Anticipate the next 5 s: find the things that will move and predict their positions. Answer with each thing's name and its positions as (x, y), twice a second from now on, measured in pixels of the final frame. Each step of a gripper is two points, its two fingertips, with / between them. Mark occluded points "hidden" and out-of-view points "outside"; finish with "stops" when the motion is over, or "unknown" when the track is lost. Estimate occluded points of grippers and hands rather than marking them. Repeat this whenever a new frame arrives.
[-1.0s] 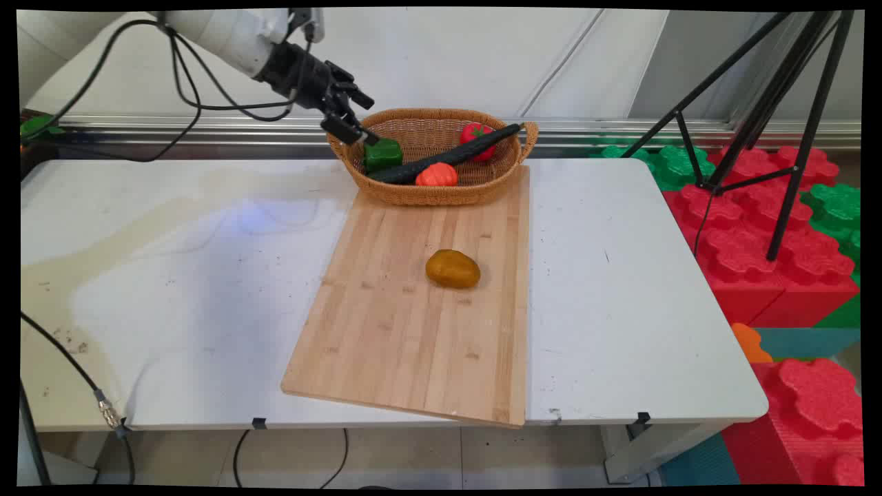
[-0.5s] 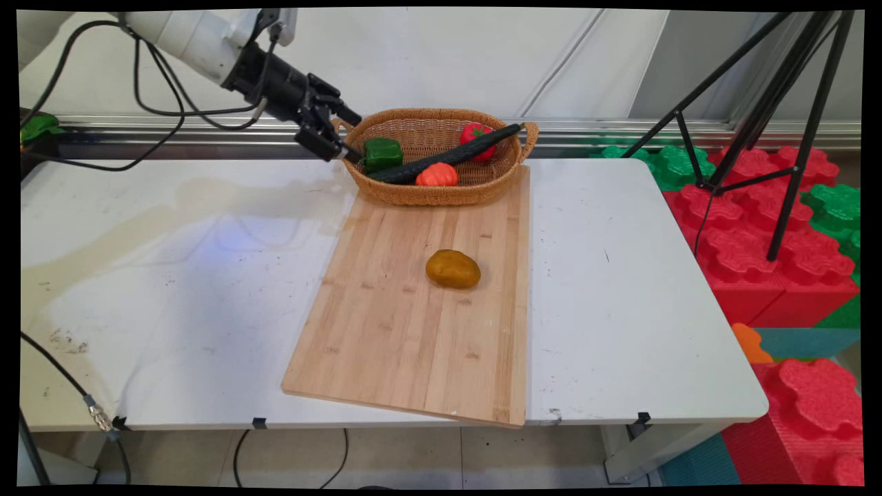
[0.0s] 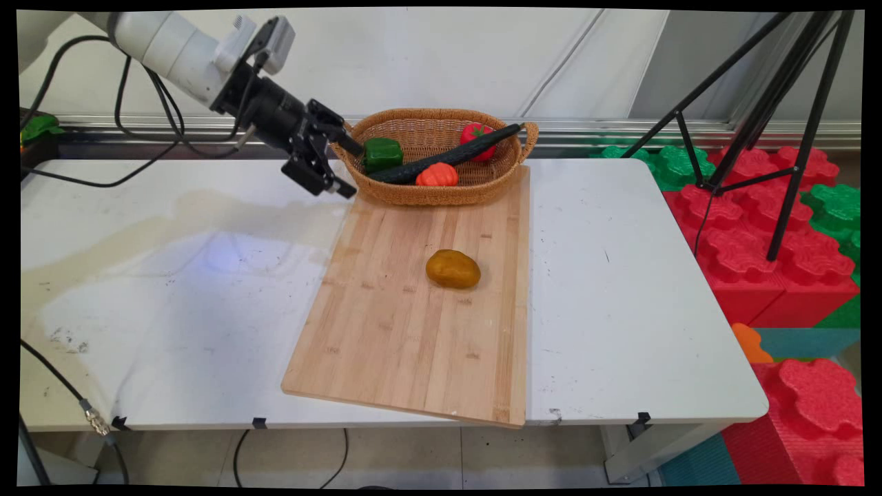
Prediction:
brown potato: (452, 269) (452, 269) (452, 269) (452, 269) (452, 269) (456, 268) (460, 265) (458, 240) (446, 202) (429, 162) (410, 127)
robot gripper: (353, 193)/(361, 152) (373, 227)/(383, 181) (405, 258)/(418, 211) (424, 279)/(438, 234) (435, 289)/(448, 247) (447, 288)/(450, 252) (452, 284)/(453, 248) (450, 261)/(448, 224) (438, 225)/(434, 187) (423, 185)/(415, 149) (409, 149)/(396, 118)

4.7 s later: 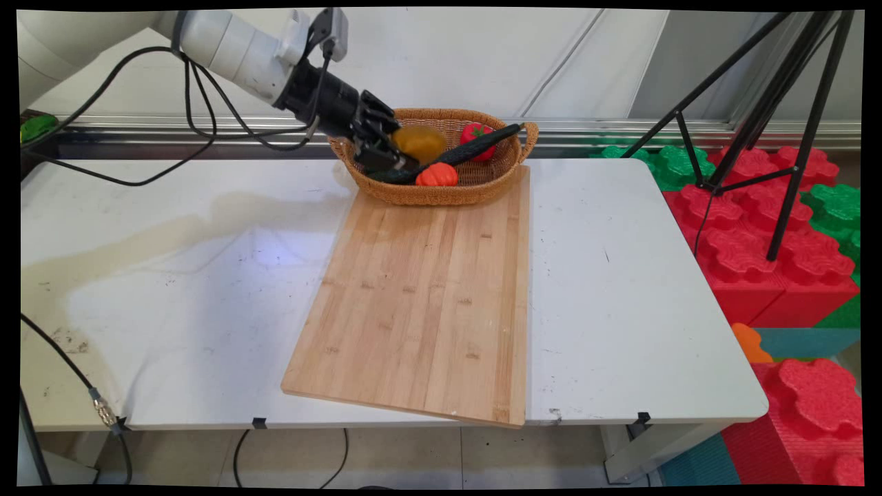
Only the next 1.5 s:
brown potato: (419, 142) (402, 115) (411, 126) (421, 139)
robot gripper: (415, 164)/(404, 131) (403, 136)/(388, 106) (410, 139)/(397, 114) (419, 145)/(407, 125)

